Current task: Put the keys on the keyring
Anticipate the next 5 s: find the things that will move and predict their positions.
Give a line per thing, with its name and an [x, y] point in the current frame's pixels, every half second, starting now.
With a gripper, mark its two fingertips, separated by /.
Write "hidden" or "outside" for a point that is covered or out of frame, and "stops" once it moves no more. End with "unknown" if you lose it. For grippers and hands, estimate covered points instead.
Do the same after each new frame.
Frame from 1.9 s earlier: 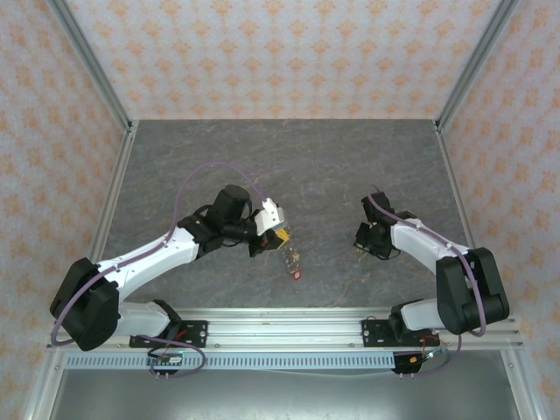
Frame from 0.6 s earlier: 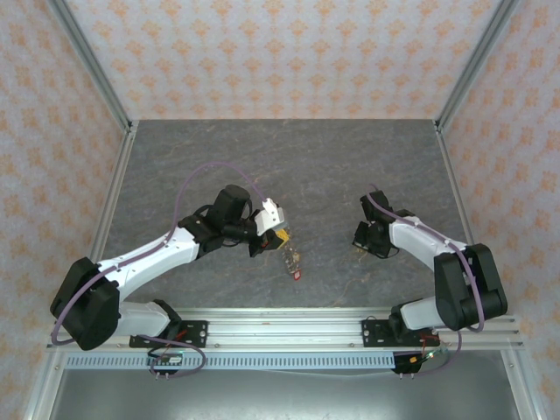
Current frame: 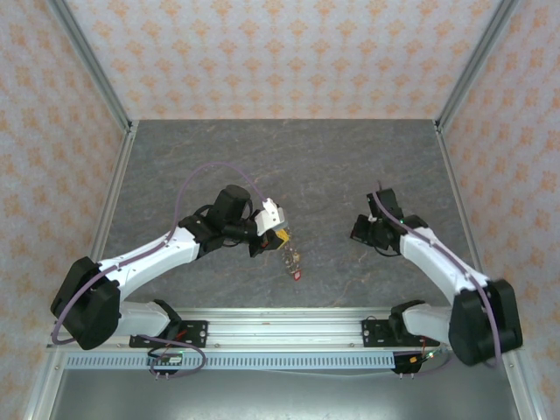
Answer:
robot's right gripper: [359, 233]/[359, 233] [338, 228]/[338, 228] [327, 229]/[327, 229] [315, 236]/[315, 236] [308, 238]/[308, 238] [301, 237]/[301, 237] [295, 236]/[295, 236] [298, 233]/[298, 233] [302, 236]/[302, 236] [297, 239]/[297, 239] [294, 236]/[294, 236]

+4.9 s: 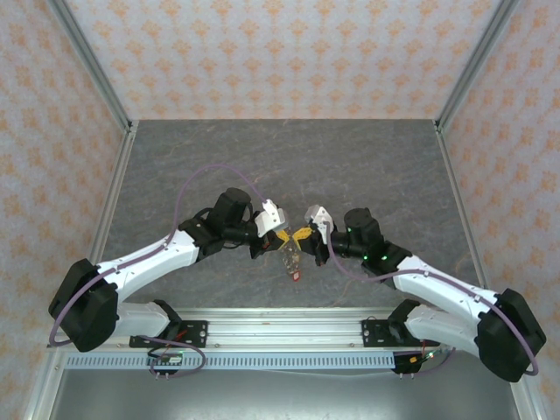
robot's right gripper: [294, 237]/[294, 237] [293, 236]/[293, 236] [295, 232]/[295, 232] [298, 234]/[299, 232] [307, 235]/[312, 230] [300, 245]/[302, 241] [299, 245]/[300, 241] stops

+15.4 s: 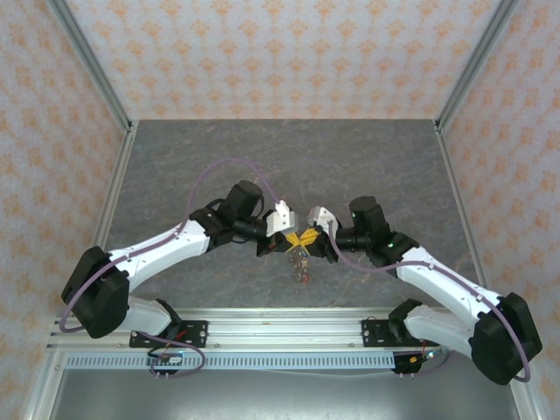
robot's right gripper: [301, 243]/[302, 239] [300, 241]/[302, 236] [301, 240]/[302, 237] [302, 236]/[302, 236] [302, 240]/[302, 240] [304, 245]/[306, 239] [304, 243]/[305, 240] [308, 241]/[311, 234] [309, 245]/[313, 233] [309, 241]/[310, 239] [312, 237]/[314, 232]

